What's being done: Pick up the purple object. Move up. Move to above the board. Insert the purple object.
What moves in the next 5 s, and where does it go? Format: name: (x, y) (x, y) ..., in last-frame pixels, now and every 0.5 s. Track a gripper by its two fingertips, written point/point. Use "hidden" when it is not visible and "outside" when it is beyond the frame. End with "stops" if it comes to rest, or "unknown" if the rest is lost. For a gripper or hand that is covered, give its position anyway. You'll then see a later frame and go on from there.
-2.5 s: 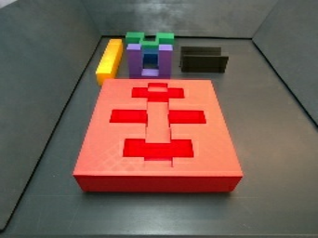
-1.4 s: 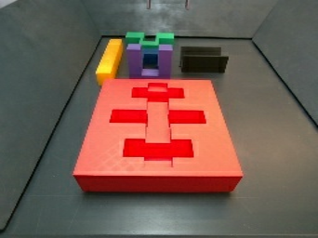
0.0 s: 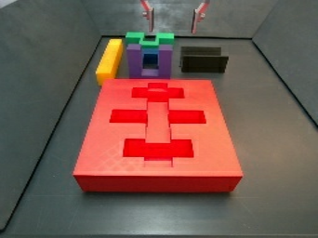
purple U-shaped block: (150, 64) (150, 64) (150, 64) (150, 63) (152, 62) (154, 61) (150, 59) (151, 42) (154, 21) (156, 0) (148, 0)
gripper: (192, 30)/(153, 29) (191, 37)/(153, 35) (187, 45)/(151, 44) (184, 57)/(149, 55) (175, 58)/(159, 57) (177, 56)/(161, 55) (173, 53)/(157, 53) (174, 49)/(158, 49) (175, 4)/(157, 3) outside outside

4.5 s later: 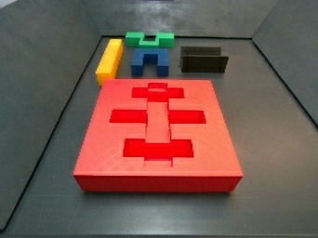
purple U-shaped block: (156, 0) (148, 0) (140, 0) (139, 6) (150, 21) (161, 36) (177, 67) (176, 96) (170, 113) (163, 121) (159, 123)
gripper: outside outside outside outside outside (215, 8)/(176, 8) (231, 51)/(194, 51) (226, 83)/(194, 84) (213, 101)/(182, 102) (207, 110)/(177, 110) (200, 114)/(171, 113)

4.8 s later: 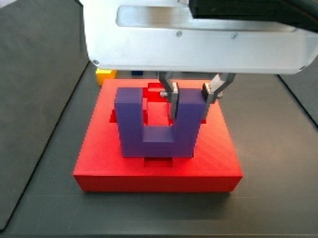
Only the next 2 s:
purple U-shaped block: (159, 123) (158, 124) (161, 127) (162, 132) (160, 143)
gripper: (201, 113)/(172, 113) (200, 114)/(171, 113) (202, 116)/(174, 115) (201, 125)/(173, 124) (198, 136)/(172, 135)

